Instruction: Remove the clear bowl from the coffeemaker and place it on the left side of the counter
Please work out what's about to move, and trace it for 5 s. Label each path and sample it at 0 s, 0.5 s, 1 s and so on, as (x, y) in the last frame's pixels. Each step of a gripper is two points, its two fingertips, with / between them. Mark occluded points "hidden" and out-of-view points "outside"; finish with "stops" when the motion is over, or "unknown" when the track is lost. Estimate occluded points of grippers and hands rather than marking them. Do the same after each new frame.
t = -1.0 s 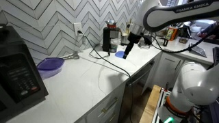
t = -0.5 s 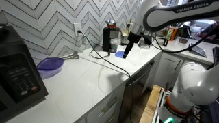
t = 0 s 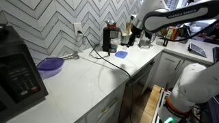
clear plastic bowl: (115, 41) (115, 41) (115, 41) (115, 41) (115, 41) (115, 41) (115, 41) (115, 42) (114, 43) (114, 46) (114, 52)
gripper: (130, 41)/(127, 47) (129, 38)/(127, 46) (126, 37)/(125, 45) (121, 39)/(120, 46) (117, 39)/(117, 47) (116, 40)/(115, 47) (115, 41)/(114, 48) (115, 43)/(114, 49) (115, 46)/(114, 48) (114, 50)/(114, 51) (115, 57)/(115, 57)

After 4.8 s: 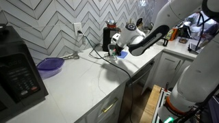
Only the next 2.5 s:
clear plastic bowl: (114, 50) (113, 54) (112, 58) (117, 52) (115, 54) (114, 57)
gripper: (115, 54)/(116, 55) (114, 61)/(115, 62) (119, 60)/(120, 60) (124, 55)/(124, 55) (122, 56)/(123, 57) (118, 56)/(121, 59)

